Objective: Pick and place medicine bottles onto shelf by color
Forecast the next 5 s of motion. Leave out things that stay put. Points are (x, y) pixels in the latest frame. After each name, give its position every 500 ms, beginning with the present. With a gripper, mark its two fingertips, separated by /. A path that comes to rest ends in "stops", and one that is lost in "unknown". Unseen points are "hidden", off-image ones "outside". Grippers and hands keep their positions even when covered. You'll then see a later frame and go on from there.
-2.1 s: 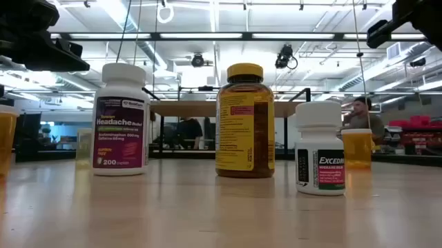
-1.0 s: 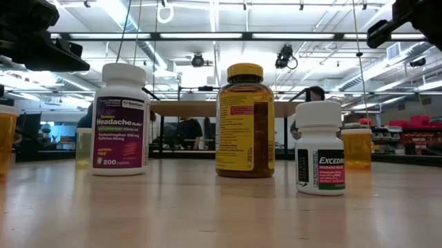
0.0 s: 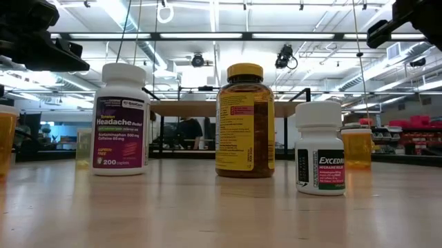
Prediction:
robot's left gripper: (90, 68)/(88, 68) (90, 68)/(88, 68) (92, 63)/(90, 63) (100, 29)/(98, 27) (101, 27)/(99, 25) (108, 7)/(106, 3) (124, 30)/(123, 19) (131, 28)/(131, 18) (137, 42)/(139, 32) (138, 38)/(141, 30) (138, 37)/(141, 28)
robot's right gripper: outside outside outside outside outside outside (340, 69)/(340, 70) (344, 35)/(343, 36) (341, 33)/(340, 34) (337, 39)/(337, 45) (332, 80)/(336, 88)

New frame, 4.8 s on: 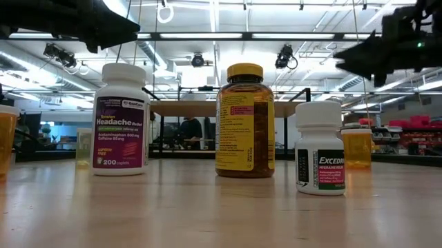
robot's right gripper: (332, 60)/(334, 70) (325, 82)/(330, 90) (330, 104)/(331, 110) (353, 128)/(353, 129) (356, 131)/(355, 132) (353, 130)/(352, 131) (355, 132)/(354, 134) (351, 138)/(350, 138) stops

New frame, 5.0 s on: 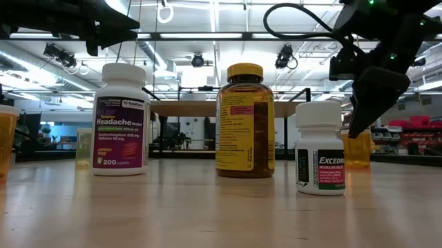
small orange pill bottle with white cap: (356, 149) (314, 102) (287, 72) (279, 64) (281, 76) (283, 87) (286, 95) stops
robot's right gripper: (351, 138)/(350, 138) (307, 87)/(308, 92) (281, 54)/(285, 61) (265, 58)/(270, 62) (272, 76)/(278, 79) (275, 77)/(282, 81) (277, 81)/(284, 85) (290, 82)/(289, 79) (291, 82)/(283, 75) (295, 100)/(284, 88) (296, 100)/(282, 88)

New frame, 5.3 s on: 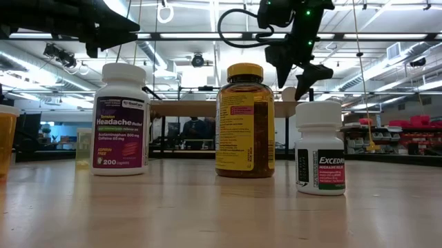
small orange pill bottle with white cap: (290, 95) (288, 95) (289, 95) (289, 96) (286, 96) (281, 96) (281, 97) (282, 98) (282, 99) (280, 99) (278, 99)
robot's right gripper: (296, 100)/(280, 89) (292, 99)/(282, 92) (290, 98)/(283, 91) (290, 96)/(283, 91) (283, 94)/(279, 89) (270, 68)/(273, 68) (289, 91)/(280, 85) (287, 100)/(278, 94) (280, 101)/(274, 95) (275, 101)/(269, 96) (274, 101)/(269, 96)

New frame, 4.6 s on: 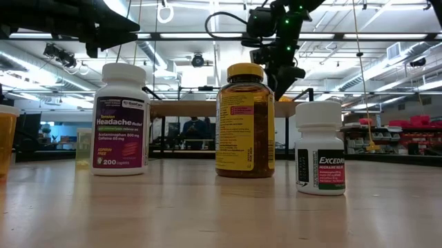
small orange pill bottle with white cap: (280, 99) (278, 99) (277, 99) (275, 99) (273, 99) (277, 99) (279, 99) (278, 99) (273, 96) (258, 71) (263, 66)
robot's right gripper: (275, 101)/(269, 96) (273, 101)/(268, 97) (271, 101)/(266, 97) (266, 100)/(263, 97) (265, 99)/(262, 97) (268, 101)/(266, 99) (270, 103)/(268, 101) (270, 106)/(269, 105) (263, 102)/(263, 100) (247, 67)/(252, 69) (244, 64)/(250, 68)

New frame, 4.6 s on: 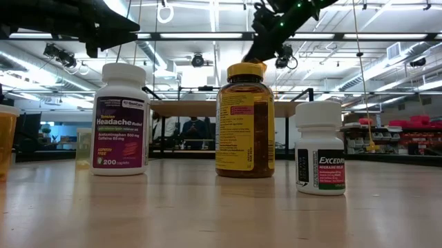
small orange pill bottle with white cap: (255, 65) (265, 66) (275, 67) (284, 71) (290, 77) (294, 82) (292, 88) stops
robot's right gripper: (244, 60)/(249, 64) (247, 64)/(253, 68) (271, 55)/(277, 61) (274, 66)/(280, 70) (285, 68)/(292, 73) (288, 74)/(294, 79) (283, 82)/(290, 87) (283, 81)/(291, 86) (283, 74)/(291, 79) (281, 61)/(288, 67) (285, 40)/(291, 45)

